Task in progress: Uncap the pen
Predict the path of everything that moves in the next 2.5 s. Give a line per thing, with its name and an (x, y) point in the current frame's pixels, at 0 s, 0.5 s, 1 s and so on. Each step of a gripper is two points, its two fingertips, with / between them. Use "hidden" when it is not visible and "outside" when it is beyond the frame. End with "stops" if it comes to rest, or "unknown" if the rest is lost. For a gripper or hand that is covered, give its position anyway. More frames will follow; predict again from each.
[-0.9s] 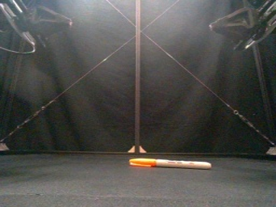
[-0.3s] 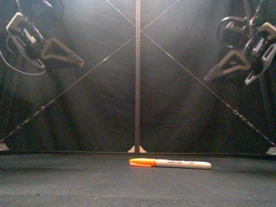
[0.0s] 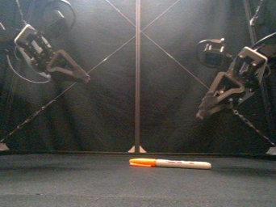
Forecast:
marker pen with orange cap: (170, 164) (170, 164) (167, 164) (156, 148) (145, 136) (143, 133)
robot's left gripper: (82, 79)/(79, 75) (90, 96)/(84, 89) (95, 97)/(90, 91) (107, 104)/(102, 97) (112, 115)/(107, 109) (114, 122)/(111, 117)
robot's right gripper: (199, 103)/(193, 116) (186, 136)/(179, 142) (185, 147)/(181, 149) (172, 132)/(169, 134) (160, 121)/(158, 123) (159, 121)/(157, 123)

